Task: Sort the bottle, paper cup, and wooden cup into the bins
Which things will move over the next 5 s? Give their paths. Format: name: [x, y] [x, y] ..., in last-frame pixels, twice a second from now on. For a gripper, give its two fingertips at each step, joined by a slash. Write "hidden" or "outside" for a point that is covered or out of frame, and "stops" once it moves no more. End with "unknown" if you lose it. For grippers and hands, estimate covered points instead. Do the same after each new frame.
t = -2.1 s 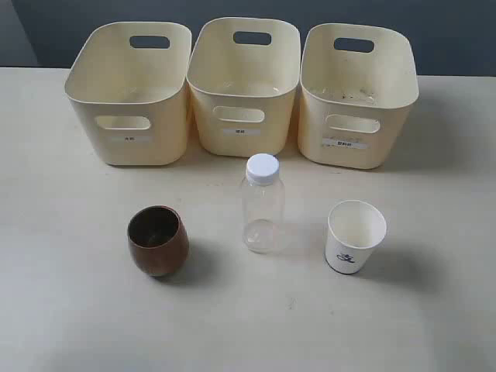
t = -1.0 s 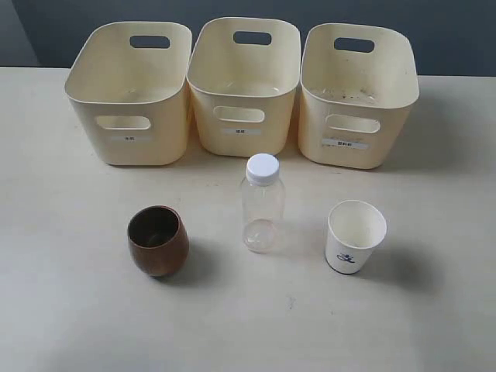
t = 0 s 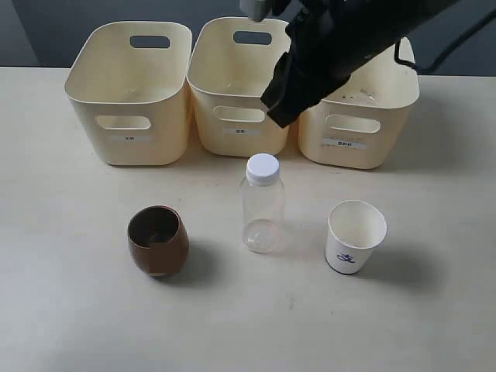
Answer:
clear plastic bottle with white cap: [263, 204] [263, 204] [263, 204] [263, 204] [263, 204] [263, 204] [265, 205] [315, 68] [357, 14] [336, 59] [324, 86]
black robot gripper: [275, 122]/[266, 102] [239, 150]/[284, 143] [239, 167]/[282, 154] [241, 172]/[281, 159] [241, 181]/[278, 167] [247, 181]/[283, 167] [253, 182]/[288, 166] [305, 46]/[349, 40] outside outside [314, 66]/[336, 54]

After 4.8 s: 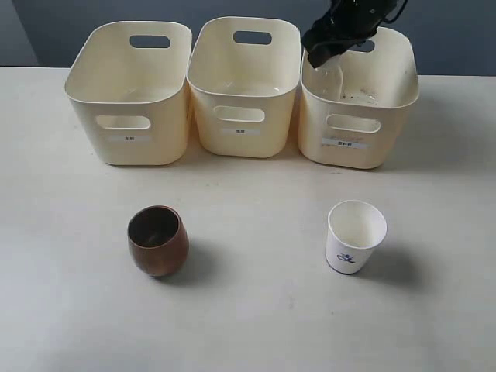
black robot gripper: [313, 64]/[335, 51] [315, 69]/[337, 57] [318, 75]/[340, 63] [319, 78]/[341, 67] [319, 79]/[343, 67] [324, 60]/[348, 46] [328, 40]/[354, 26] [336, 29]/[344, 16] [345, 114]/[398, 95] [358, 208]/[406, 193] [337, 261]/[379, 246]

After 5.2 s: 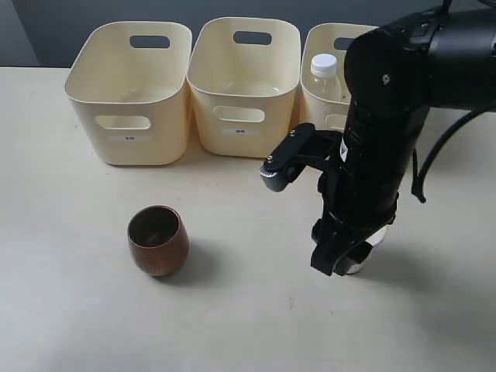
white paper cup: [354, 236] [356, 237] [354, 215] [308, 27] [278, 21] [265, 37] [264, 53] [263, 70] [261, 79] [253, 85] [245, 92]
black robot gripper: [320, 270]/[358, 256] [319, 269]/[351, 253] [316, 260]/[349, 232] [281, 73]/[314, 40] [235, 51]/[270, 30] [230, 62]/[260, 44] [238, 78]/[263, 58] [247, 99]/[265, 74] [251, 110]/[266, 83] [250, 109]/[260, 82] [248, 108]/[254, 81]

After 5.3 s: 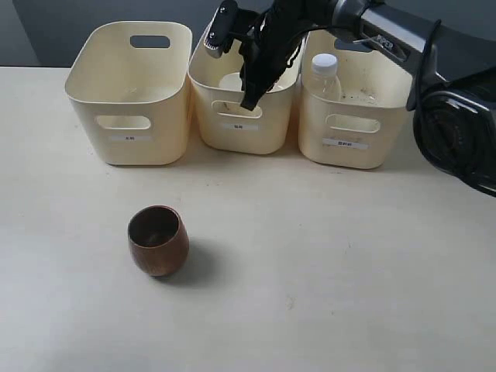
brown wooden cup: [158, 240] [158, 240] [158, 240] [158, 240] [158, 240] [158, 240] [141, 208] [63, 53] [102, 16] [127, 31] [141, 51]
black robot gripper: [246, 108]/[250, 81] [243, 68]/[244, 48] [200, 25]/[191, 8] [184, 181]/[195, 156] [169, 259]/[188, 227] [159, 281]/[175, 241] [146, 265]/[154, 217] [62, 126]/[81, 71] [72, 74]/[104, 30] [88, 76]/[124, 41] [98, 84]/[135, 57]

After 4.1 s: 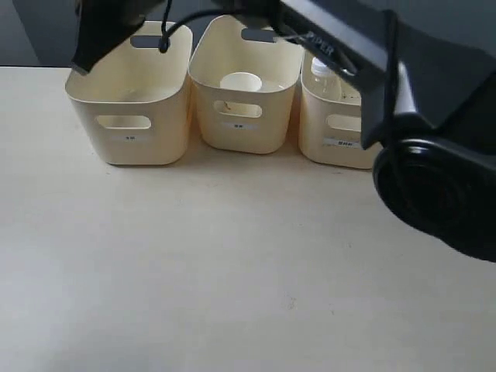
brown wooden cup: [116, 16] [130, 35] [144, 55] [156, 72] [158, 77] [144, 90] [136, 107] [153, 102] stops
black robot gripper: [80, 69]/[115, 28] [90, 77]/[126, 44] [100, 86]/[137, 60] [109, 93]/[146, 74] [114, 99]/[150, 78] [113, 98]/[146, 76] [111, 95]/[136, 70] [100, 80]/[128, 56] [80, 50]/[120, 34] [68, 33]/[115, 20] outside

